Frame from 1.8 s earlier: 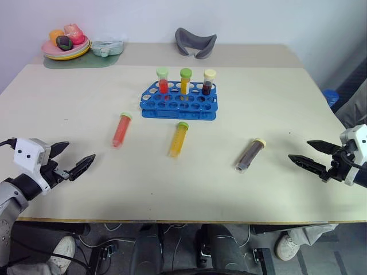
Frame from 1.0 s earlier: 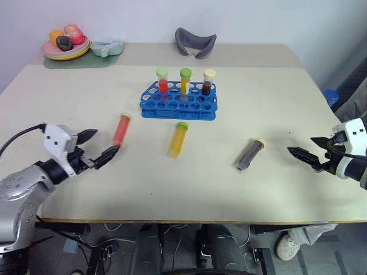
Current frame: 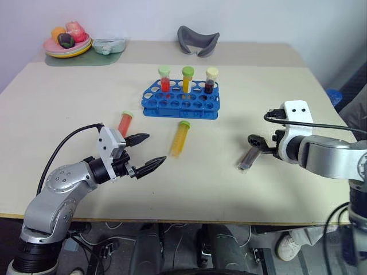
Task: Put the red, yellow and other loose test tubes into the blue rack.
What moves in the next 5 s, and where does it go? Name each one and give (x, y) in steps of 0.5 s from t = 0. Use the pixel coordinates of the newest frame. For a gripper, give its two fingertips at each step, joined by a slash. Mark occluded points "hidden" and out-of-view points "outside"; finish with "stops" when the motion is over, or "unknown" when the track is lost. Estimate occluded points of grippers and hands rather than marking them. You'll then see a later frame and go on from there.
left gripper: (150, 135)/(167, 156) (154, 137)/(171, 159) (154, 137)/(171, 159) (154, 136)/(171, 157) (154, 135)/(171, 157) (154, 134)/(171, 155) (154, 133)/(171, 154) (155, 131)/(172, 152) (155, 130)/(172, 152) (157, 129)/(174, 151) (158, 129)/(174, 151)
right gripper: (248, 138)/(274, 136) (241, 144)/(266, 142) (241, 144)/(266, 143) (239, 152)/(262, 145) (236, 154)/(257, 142) (235, 157)/(248, 140) (239, 163)/(249, 142) (248, 157)/(255, 147) (249, 158)/(257, 147) (253, 161)/(262, 151) (256, 160)/(265, 150)

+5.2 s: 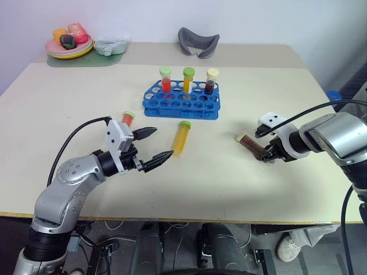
dark brown test tube with cream cap: (256, 150) (228, 127) (206, 77) (204, 86) (209, 85) (210, 87) (209, 97) (209, 97) (206, 105) (203, 110) (204, 113)
yellow test tube with green cap: (181, 139) (178, 139) (179, 139) (179, 139) (179, 139) (179, 139) (179, 139) (179, 139) (176, 145) (174, 152) (174, 155)
red test tube with pale green cap: (124, 129) (120, 129) (122, 129) (122, 129) (122, 129) (122, 129) (122, 129) (122, 129) (120, 136) (117, 143) (116, 147)
left gripper: (158, 129)/(174, 151) (150, 128)/(169, 148) (143, 121)/(166, 136) (139, 117)/(162, 129) (139, 115)/(163, 128) (140, 113)/(164, 127) (142, 113)/(165, 127) (143, 114)/(166, 128) (143, 114)/(165, 128) (128, 116)/(150, 130) (107, 121)/(129, 135)
right gripper: (257, 159)/(265, 150) (231, 136)/(237, 128) (200, 88)/(214, 82) (197, 95)/(211, 92) (202, 94)/(216, 92) (202, 95)/(217, 93) (196, 92)/(220, 85) (209, 91)/(236, 87) (219, 88)/(246, 85) (224, 103)/(249, 97) (226, 128)/(248, 118)

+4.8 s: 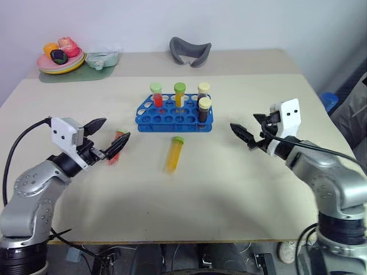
dark brown test tube with cream cap: (204, 113) (204, 113) (204, 113) (205, 113) (206, 113) (207, 113) (207, 113) (208, 113) stops
left gripper: (107, 119)/(130, 132) (107, 125)/(128, 140) (107, 132)/(127, 148) (116, 137)/(134, 154) (131, 137)/(151, 152) (147, 136)/(167, 150) (159, 137)/(180, 150) (167, 139)/(190, 148) (171, 141)/(196, 146) (167, 147)/(191, 152) (163, 152)/(186, 159)
right gripper: (230, 123)/(253, 114) (221, 136)/(241, 124) (211, 149)/(229, 135) (205, 157)/(221, 141) (203, 159)/(219, 143) (201, 161)/(216, 144) (210, 159)/(225, 141) (218, 159)/(231, 140) (215, 165)/(227, 145) (216, 168)/(226, 147) (217, 172)/(225, 148)

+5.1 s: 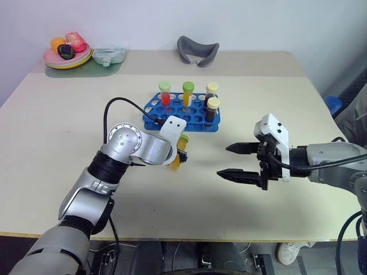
yellow test tube with green cap: (179, 153) (176, 152) (174, 152) (170, 151) (166, 150) (168, 141) (175, 120) (191, 94) (193, 91) (193, 97) (193, 98)
left gripper: (162, 152)/(186, 157) (162, 150)/(185, 154) (161, 149)/(182, 153) (160, 151)/(177, 154) (160, 153)/(172, 156) (161, 143)/(173, 146) (168, 121)/(181, 125) (183, 95)/(198, 100) (186, 92)/(201, 97) (185, 99)/(200, 103) (186, 101)/(201, 105)
right gripper: (216, 172)/(225, 148) (226, 172)/(237, 149) (232, 171)/(243, 150) (230, 171)/(242, 150) (229, 171)/(240, 149) (226, 168)/(236, 146) (222, 165)/(233, 144) (217, 162)/(229, 143) (222, 154)/(237, 137) (229, 142)/(247, 129) (231, 137)/(250, 126)

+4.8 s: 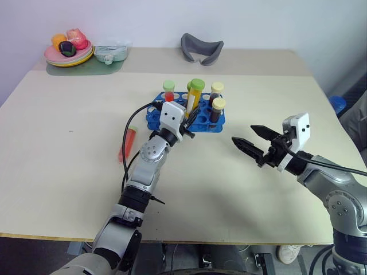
yellow test tube with green cap: (193, 100) (194, 96) (194, 96) (194, 100) (195, 103) (194, 107) (191, 112) stops
left gripper: (185, 103)/(200, 107) (188, 98)/(202, 103) (189, 97)/(202, 103) (188, 101)/(201, 108) (189, 103)/(201, 110) (187, 103)/(205, 110) (180, 103)/(205, 113) (156, 103)/(182, 114) (122, 118)/(149, 122) (112, 139)/(136, 145) (112, 144)/(136, 149)
right gripper: (232, 137)/(250, 126) (231, 136)/(249, 126) (231, 136)/(249, 125) (230, 135)/(249, 124) (230, 133)/(249, 122) (231, 133)/(249, 122) (230, 133)/(249, 123) (229, 136)/(246, 124) (227, 146)/(241, 128) (228, 160)/(237, 136) (226, 171)/(233, 144)

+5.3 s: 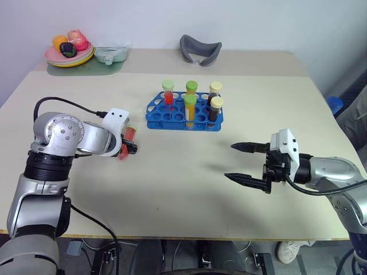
red test tube with pale green cap: (127, 143) (127, 143) (126, 143) hidden (140, 77) (157, 88) (166, 96) (168, 100) (169, 101) (169, 107) (167, 107)
left gripper: (112, 145)/(136, 150) (114, 145)/(135, 149) (114, 142)/(127, 145) (93, 124)/(107, 126) (123, 90)/(139, 89) (150, 91)/(164, 92) (159, 99)/(173, 100) (161, 101)/(174, 104) (162, 103)/(175, 105) (162, 109)/(175, 111) (161, 109)/(174, 111)
right gripper: (224, 174)/(231, 146) (222, 175)/(228, 147) (221, 175)/(228, 147) (220, 176)/(227, 148) (216, 173)/(223, 146) (214, 171)/(222, 144) (213, 170)/(222, 143) (213, 170)/(222, 143) (212, 168)/(222, 142) (214, 153)/(227, 130) (214, 156)/(228, 134)

